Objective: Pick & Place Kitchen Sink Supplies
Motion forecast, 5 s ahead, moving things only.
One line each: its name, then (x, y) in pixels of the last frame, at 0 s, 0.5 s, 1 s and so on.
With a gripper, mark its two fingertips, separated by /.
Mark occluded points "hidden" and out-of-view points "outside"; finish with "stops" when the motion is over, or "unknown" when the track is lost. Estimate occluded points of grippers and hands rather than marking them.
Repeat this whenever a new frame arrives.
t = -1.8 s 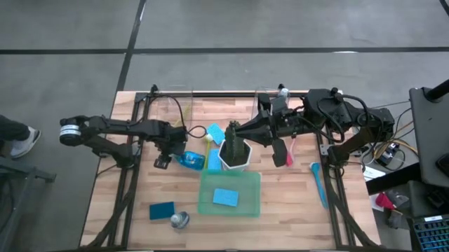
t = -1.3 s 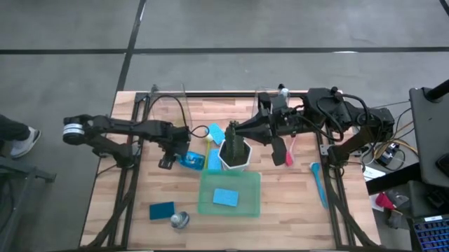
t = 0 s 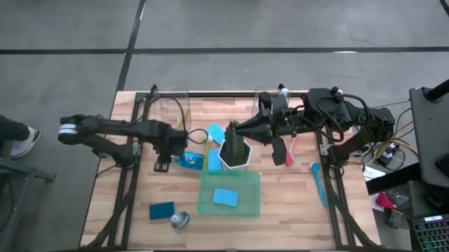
blue dish soap bottle: (189, 160) (189, 160) (189, 161) (189, 162) (189, 162) (187, 166) (177, 174) (170, 182) (193, 172) (215, 161) (224, 159)
robot's left gripper: (171, 154)/(169, 160) (172, 152)/(170, 164) (171, 153)/(169, 165) (175, 155)/(174, 166) (175, 160)/(174, 167) (170, 163)/(169, 168) (158, 172)/(157, 177) (147, 191)/(147, 193) (164, 188)/(165, 188) (195, 182)/(193, 181) (203, 181)/(201, 181)
robot's right gripper: (236, 133)/(236, 130) (236, 134)/(236, 131) (236, 134)/(236, 131) (236, 134)/(236, 131) (236, 133)/(236, 130) (236, 132)/(236, 129) (236, 132)/(236, 129) (235, 131)/(235, 128) (235, 136)/(234, 130) (243, 155)/(236, 137) (240, 164)/(233, 144)

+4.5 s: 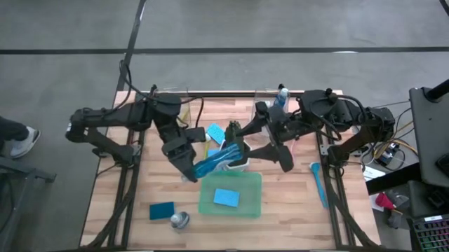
blue dish soap bottle: (216, 160) (224, 159) (222, 158) (229, 156) (241, 139) (249, 85) (245, 61) (238, 60) (232, 65) (233, 72) (233, 81)
robot's left gripper: (195, 181)/(194, 181) (203, 181)/(201, 181) (202, 180)/(200, 179) (206, 165)/(201, 164) (224, 103)/(218, 113) (216, 59)/(217, 76) (210, 48)/(213, 65) (205, 41)/(208, 58) (204, 41)/(206, 57) (205, 46)/(205, 55) (214, 58)/(214, 67)
robot's right gripper: (243, 156)/(236, 137) (239, 164)/(232, 145) (237, 159)/(233, 149) (246, 160)/(241, 150) (258, 142)/(252, 131) (271, 89)/(271, 77) (256, 72)/(258, 64) (249, 72)/(250, 65) (242, 74)/(244, 67) (240, 76)/(242, 68) (243, 97)/(246, 86)

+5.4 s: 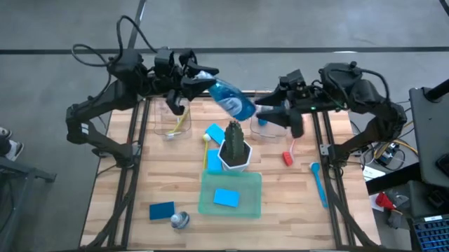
blue dish soap bottle: (230, 98) (223, 125) (226, 131) (227, 131) (228, 130) (229, 128) (247, 119) (269, 108) (287, 103) (288, 116) (286, 123)
robot's left gripper: (217, 72)/(215, 79) (226, 99)/(224, 104) (230, 107)/(228, 112) (231, 105)/(229, 110) (230, 103)/(229, 109) (224, 92)/(221, 101) (200, 78)/(195, 90) (199, 76)/(195, 89) (199, 71)/(197, 83) stops
robot's right gripper: (256, 116)/(255, 104) (252, 119)/(252, 109) (227, 121)/(228, 110) (216, 126)/(218, 114) (216, 123)/(217, 116) (218, 122)/(219, 115) (243, 99)/(245, 91) (277, 78)/(285, 73) (280, 90)/(290, 87) (283, 105)/(291, 103) (283, 113)/(291, 112)

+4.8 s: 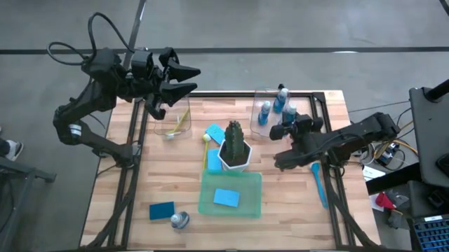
robot's left gripper: (200, 72)/(197, 84) (200, 72)/(197, 85) (200, 72)/(197, 84) (200, 72)/(197, 84) (200, 72)/(197, 84) (200, 73)/(197, 84) (200, 73)/(198, 84) (200, 73)/(198, 85) (206, 91)/(204, 101) (190, 144)/(189, 151) (176, 190)/(180, 198)
robot's right gripper: (283, 111)/(291, 110) (280, 113)/(287, 112) (278, 113)/(286, 113) (277, 114)/(285, 114) (275, 116)/(282, 115) (274, 118)/(283, 117) (265, 111)/(276, 108) (284, 86)/(297, 83) (275, 83)/(284, 77) (274, 95)/(277, 84) (273, 105)/(274, 93)

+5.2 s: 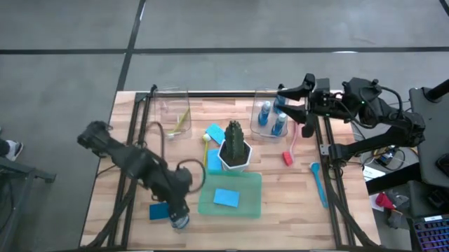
blue dish soap bottle: (180, 220) hidden hidden hidden hidden hidden hidden (224, 204) (243, 201) stops
robot's left gripper: (177, 201)/(182, 210) (171, 212)/(179, 224) (172, 215)/(180, 227) (170, 215)/(177, 226) (174, 218)/(177, 223) (170, 218)/(173, 224) (184, 201)/(188, 205) (211, 194)/(214, 199) (225, 189)/(228, 193) stops
robot's right gripper: (275, 106)/(276, 94) (282, 107)/(281, 95) (283, 108)/(283, 96) (284, 110)/(283, 98) (284, 110)/(284, 97) (286, 109)/(286, 97) (283, 125)/(282, 114) (286, 152)/(279, 142) (281, 174)/(274, 166) (268, 184)/(261, 176) (257, 203)/(251, 195)

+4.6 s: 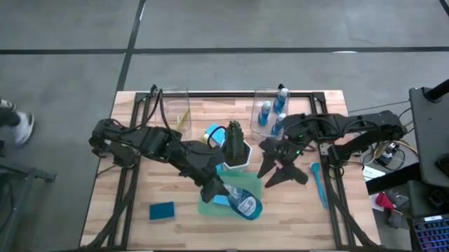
blue dish soap bottle: (242, 201) (240, 203) (239, 205) (239, 201) (243, 196) (242, 199) (248, 186) (253, 154) (246, 152) (240, 150) (232, 158)
robot's left gripper: (226, 188)/(228, 192) (225, 190)/(226, 194) (229, 183)/(230, 188) (229, 182)/(230, 186) (232, 178)/(234, 183) (234, 178)/(235, 184) (231, 156)/(231, 169) (231, 149)/(234, 161) (234, 147)/(237, 159) (236, 156)/(237, 167) (231, 169)/(230, 177)
robot's right gripper: (265, 187)/(258, 179) (255, 207)/(249, 198) (254, 214)/(247, 205) (247, 212)/(239, 198) (240, 213)/(232, 200) (238, 209)/(233, 202) (244, 200)/(239, 194) (247, 156)/(244, 150) (239, 152)/(236, 145) (226, 153)/(224, 146) (237, 159)/(232, 149)

